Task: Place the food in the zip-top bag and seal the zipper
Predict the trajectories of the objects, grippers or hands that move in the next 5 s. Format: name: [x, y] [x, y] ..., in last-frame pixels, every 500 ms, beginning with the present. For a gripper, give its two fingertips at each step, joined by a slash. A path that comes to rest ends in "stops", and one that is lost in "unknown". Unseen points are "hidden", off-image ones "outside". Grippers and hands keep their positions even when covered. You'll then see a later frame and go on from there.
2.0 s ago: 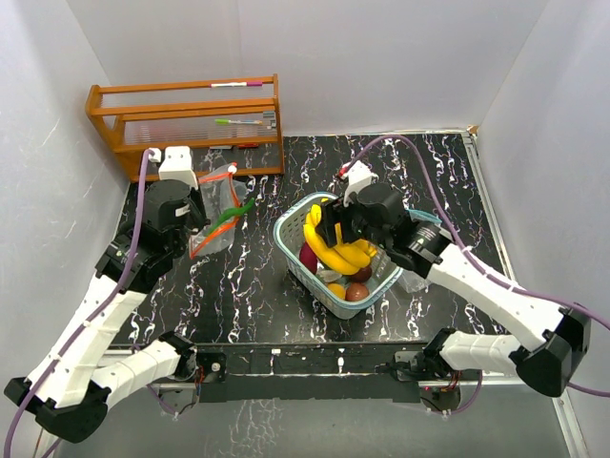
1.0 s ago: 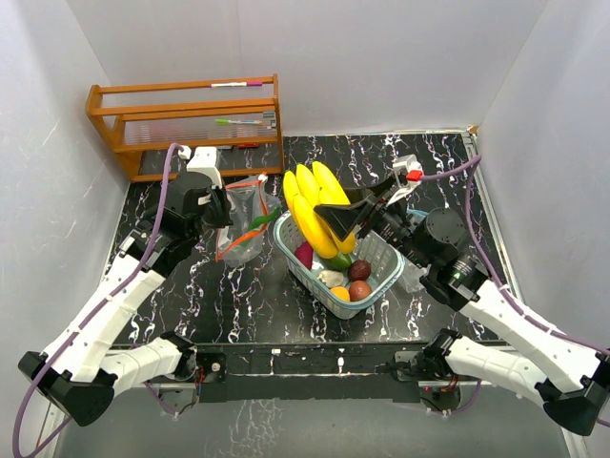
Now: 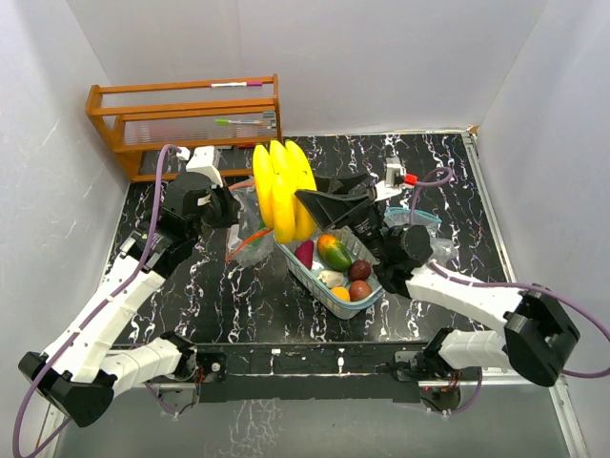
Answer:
yellow banana bunch: [284, 190] [279, 191] [274, 192] [269, 194] [269, 195] [276, 198] [277, 205] [277, 199] [277, 191] [274, 191] [272, 185]
clear zip bag with orange zipper: [252, 222] [247, 228] [243, 233] [238, 238] [235, 236] [233, 237] [228, 232] [231, 229] [234, 224] [226, 219] [231, 207]
green chili pepper: [262, 232] [254, 237] [246, 243] [238, 248] [234, 245] [232, 245] [227, 246] [230, 243] [232, 239] [227, 235] [231, 225]
green-orange mango: [334, 253] [334, 252] [334, 251] [335, 250] [335, 252] [337, 251] hidden [322, 246] stops
dark maroon round fruit: [360, 271] [360, 271] [360, 270] [360, 270] [361, 269] [360, 265] [352, 257] stops
robot's left gripper: [237, 203]/[238, 203] [245, 203]/[247, 203] [247, 204]/[249, 203] [244, 206]/[245, 205] [243, 207]/[244, 206] [249, 207]/[250, 207] [252, 206]/[254, 205] [252, 204]/[254, 204] [252, 204]/[253, 204] [246, 190]/[248, 189] [246, 180]/[248, 179]
robot's right gripper: [298, 188]/[303, 174] [288, 187]/[292, 176] [275, 194]/[291, 188] [264, 192]/[292, 192] [259, 196]/[289, 196] [277, 198]/[299, 197] [283, 204]/[300, 201] [282, 204]/[298, 201] [287, 188]/[297, 188] [284, 187]/[294, 190] [285, 177]/[293, 182]

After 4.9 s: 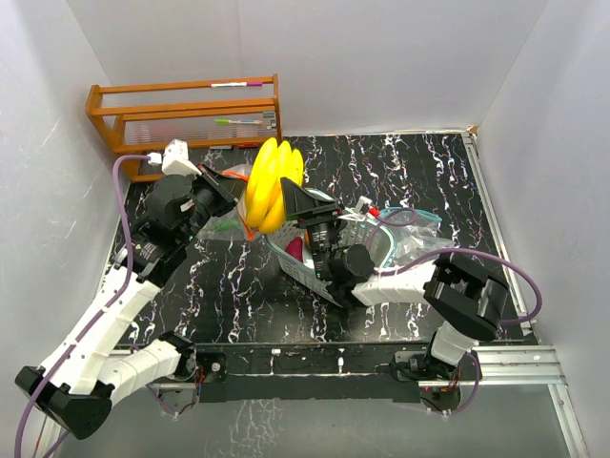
yellow banana bunch: [273, 185] [272, 185] [270, 184] [269, 183] [267, 173] [267, 168] [273, 174] [278, 183] [293, 183] [278, 191] [271, 189]
clear zip bag with orange zipper: [230, 208] [237, 198] [244, 188] [250, 179] [251, 168] [249, 169] [252, 189] [254, 210] [249, 222] [238, 217] [238, 193]
green chili pepper: [231, 225] hidden hidden hidden hidden hidden hidden hidden [252, 220] [239, 220] hidden
robot's left gripper: [246, 182]/[248, 181] [243, 176]/[244, 175] [244, 174]/[245, 173] [249, 177]/[250, 176] [241, 170]/[242, 169] [241, 168]/[242, 167] [263, 187]/[263, 186] [268, 195]/[268, 194] [263, 178]/[264, 178] [260, 171]/[260, 171] [257, 169]/[258, 169]
robot's right gripper: [284, 178]/[293, 183] [283, 171]/[287, 176] [274, 173]/[290, 177] [268, 186]/[292, 189] [260, 174]/[290, 174] [262, 163]/[292, 161] [279, 151]/[308, 151] [277, 173]/[303, 174] [302, 175]/[319, 179] [283, 181]/[301, 184] [270, 194]/[300, 190]

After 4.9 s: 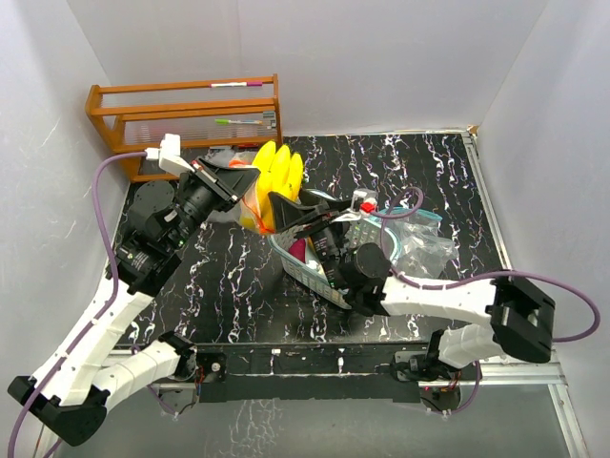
clear zip bag with orange zipper: [238, 193] [234, 198] [230, 202] [231, 203] [237, 201] [243, 200] [244, 200] [241, 195] [236, 189] [236, 181] [253, 190]
green chili pepper: hidden hidden [288, 182] hidden hidden hidden hidden hidden hidden [298, 152] [296, 155]
light blue plastic basket: [331, 248] [329, 248] [329, 248] [329, 248] [329, 248] [330, 248] [330, 246] [328, 240] [326, 233] stops
purple sweet potato: [297, 251] [297, 251] [297, 251] [297, 251] [297, 251] [297, 251] [297, 249] [295, 242] [292, 233] [291, 228] [291, 228]
green-orange mango: [323, 245] [324, 245] [324, 245] [324, 245] [325, 246] [326, 247] [326, 246] [323, 239] [318, 229] [315, 223] [315, 223]
white garlic bulb: [330, 271] [330, 271] [330, 271] [330, 271] [330, 271] [330, 271] [330, 269] [326, 263] [321, 254] [318, 249] [318, 249]
dark maroon round fruit: hidden [353, 260] hidden [352, 261] [352, 261] [351, 261] [350, 261] [347, 254] [343, 246] [340, 240] [340, 240]
reddish-brown round fruit: hidden [361, 278] [361, 278] [361, 278] [361, 278] [361, 277] [359, 275] [354, 269] [349, 262] [346, 258] [346, 258]
small orange fruit: hidden [344, 287] [344, 287] [344, 287] [344, 287] [344, 287] [343, 285] [339, 278] [333, 270] stops
robot's left gripper: [258, 170]/[258, 169] [257, 169]/[257, 169] [253, 166]/[254, 165] [256, 165]/[256, 164] [263, 164]/[264, 163] [270, 167]/[270, 167] [271, 169]/[272, 169] [271, 170]/[272, 169] [271, 165]/[271, 165] [267, 171]/[268, 171] [254, 170]/[255, 170]
robot's right gripper: [272, 191]/[299, 189] [303, 193]/[332, 187] [300, 231]/[324, 227] [295, 229]/[313, 232] [295, 231]/[300, 233] [295, 226]/[295, 228] [296, 221]/[296, 225] [284, 222]/[281, 228] [279, 213]/[276, 214] [278, 208]/[278, 208] [294, 188]/[296, 187]

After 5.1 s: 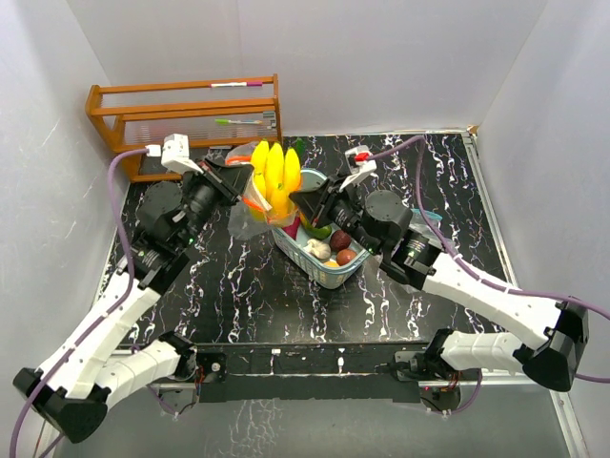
yellow banana bunch: [274, 182] [279, 190] [259, 215] [242, 236] [242, 239] [243, 242] [243, 245] [243, 248] [244, 251] [244, 253] [244, 256]
clear zip bag with orange zipper: [258, 194] [275, 176] [257, 202] [242, 224] [242, 227] [242, 230] [242, 233] [243, 236] [243, 239] [243, 242] [243, 245]
green chili pepper: [295, 156] [266, 132] [263, 174] [261, 209] [261, 213] [261, 217] [261, 221] [261, 226] [261, 230] [260, 234] [260, 238]
robot's left gripper: [250, 165]/[251, 164] [241, 146]/[242, 146] [216, 132]/[218, 132] [224, 212]/[226, 212] [237, 218]/[238, 218] [240, 221]/[241, 221] [236, 222]/[238, 222] stops
robot's right gripper: [290, 193]/[292, 193] [293, 166]/[296, 165] [273, 173]/[275, 172] [267, 226]/[286, 217] [276, 235]/[296, 224] [271, 269]/[289, 257] [278, 273]/[297, 262] [280, 259]/[300, 251] [275, 270]/[289, 263] [280, 266]/[283, 265] [280, 270]/[287, 266]

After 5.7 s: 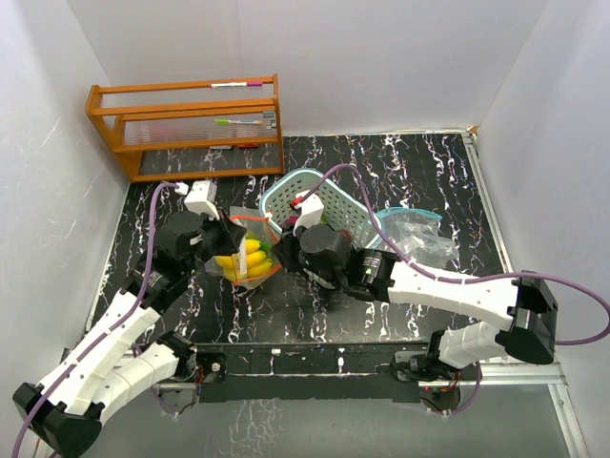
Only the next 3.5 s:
yellow banana bunch: [245, 260] [247, 261] [249, 262] [251, 262] [252, 263] [254, 263] stops
clear zip bag with orange zipper: [243, 250] [245, 250] [247, 251] [248, 251] [250, 252] [252, 252] stops
robot's right gripper: [272, 247]/[274, 246] [255, 230]/[257, 230] [264, 223]/[283, 218] [277, 247]/[294, 238] [268, 251]/[285, 241] [264, 242]/[282, 234] [258, 230]/[274, 224] [267, 222]/[274, 220]

